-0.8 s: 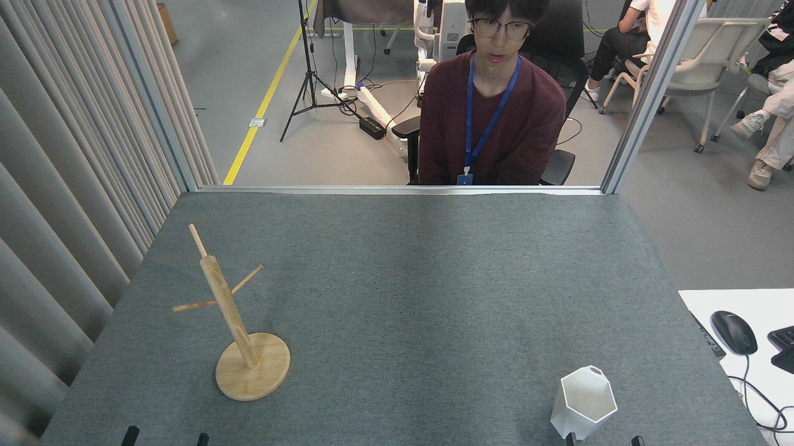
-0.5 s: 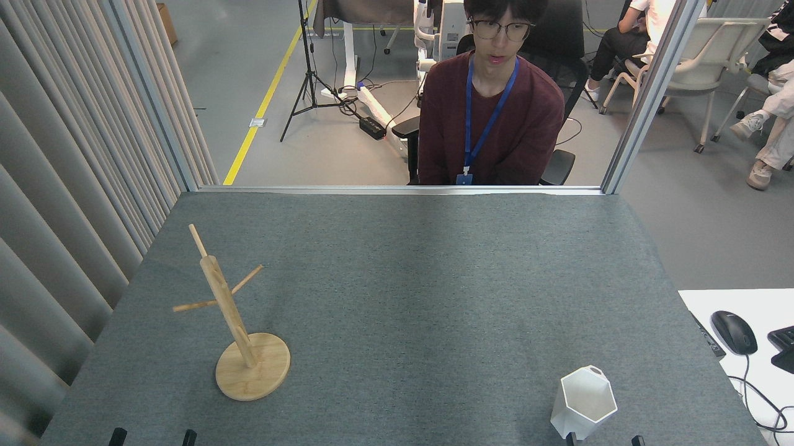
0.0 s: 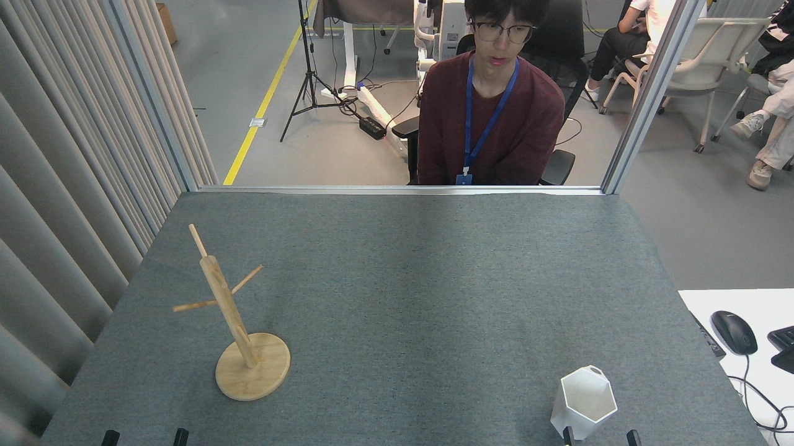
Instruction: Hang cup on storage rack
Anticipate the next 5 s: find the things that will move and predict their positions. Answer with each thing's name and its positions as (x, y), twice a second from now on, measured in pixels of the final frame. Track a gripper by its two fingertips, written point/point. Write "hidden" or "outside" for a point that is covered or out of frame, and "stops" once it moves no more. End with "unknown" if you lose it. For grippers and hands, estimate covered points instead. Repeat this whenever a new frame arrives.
white hexagonal cup: (583, 403) (583, 403) (586, 396) (553, 364) (474, 354) (389, 371) (369, 390) (360, 410) (354, 419) (358, 418) (335, 411)
left gripper: (113, 432)/(182, 430) (105, 437)/(175, 433) (103, 436)/(173, 432) (146, 419)/(213, 425) (231, 406)/(285, 433) (310, 403)/(351, 445) (332, 405)/(369, 445) (340, 405)/(376, 445) (340, 405)/(374, 445) (344, 405)/(376, 444) (320, 399)/(357, 436)
right gripper: (567, 429)/(633, 431) (562, 412)/(626, 414) (560, 395)/(618, 399) (524, 364)/(578, 362) (444, 365)/(498, 348) (360, 394)/(414, 362) (340, 412)/(396, 379) (333, 433)/(387, 401) (329, 443)/(383, 411) (336, 437)/(393, 400) (453, 410)/(514, 399)

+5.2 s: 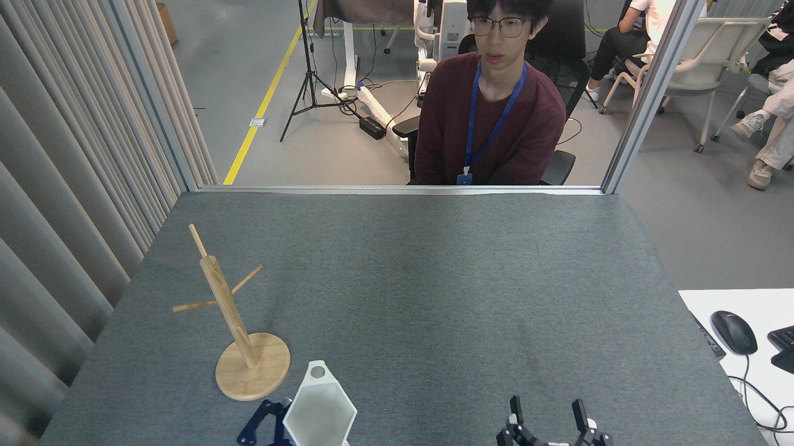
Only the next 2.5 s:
white hexagonal cup: (320, 408) (155, 362) (154, 344) (191, 339) (199, 334) (204, 335)
left gripper: (305, 395)/(345, 432) (128, 355)/(178, 376) (125, 336)/(177, 359) (164, 326)/(214, 359) (155, 336)/(215, 370) (121, 379)/(192, 398)
right gripper: (515, 398)/(578, 401) (526, 437)/(589, 436) stops

